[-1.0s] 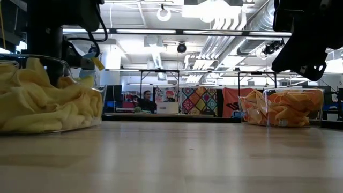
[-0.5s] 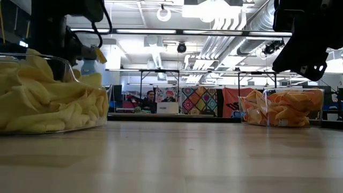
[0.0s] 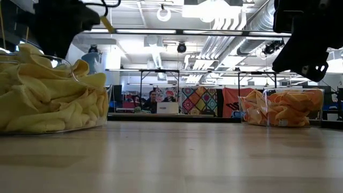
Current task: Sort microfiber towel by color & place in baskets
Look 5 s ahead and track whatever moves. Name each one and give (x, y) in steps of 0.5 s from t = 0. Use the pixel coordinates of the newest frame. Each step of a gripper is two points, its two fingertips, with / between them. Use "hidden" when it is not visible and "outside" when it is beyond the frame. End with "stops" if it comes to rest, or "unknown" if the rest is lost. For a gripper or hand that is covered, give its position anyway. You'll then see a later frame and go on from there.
robot's left gripper: (52, 62)/(61, 62) (82, 50)/(80, 49) (108, 34)/(108, 34) (81, 30)/(81, 30) (68, 17)/(68, 17) (74, 32)/(74, 32) stops
robot's right gripper: (270, 80)/(270, 82) (256, 80)/(256, 82) (226, 62)/(227, 64) (220, 62)/(221, 64) (217, 67)/(217, 68) (217, 67)/(217, 68) (221, 76)/(221, 76) (247, 77)/(247, 77) (269, 55)/(269, 55) (272, 44)/(272, 44) (266, 54)/(266, 54)

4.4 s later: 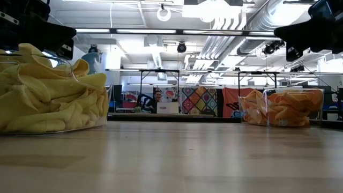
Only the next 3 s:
robot's right gripper: (272, 41)/(272, 41) (268, 49)/(268, 49) (265, 54)/(265, 54) stops

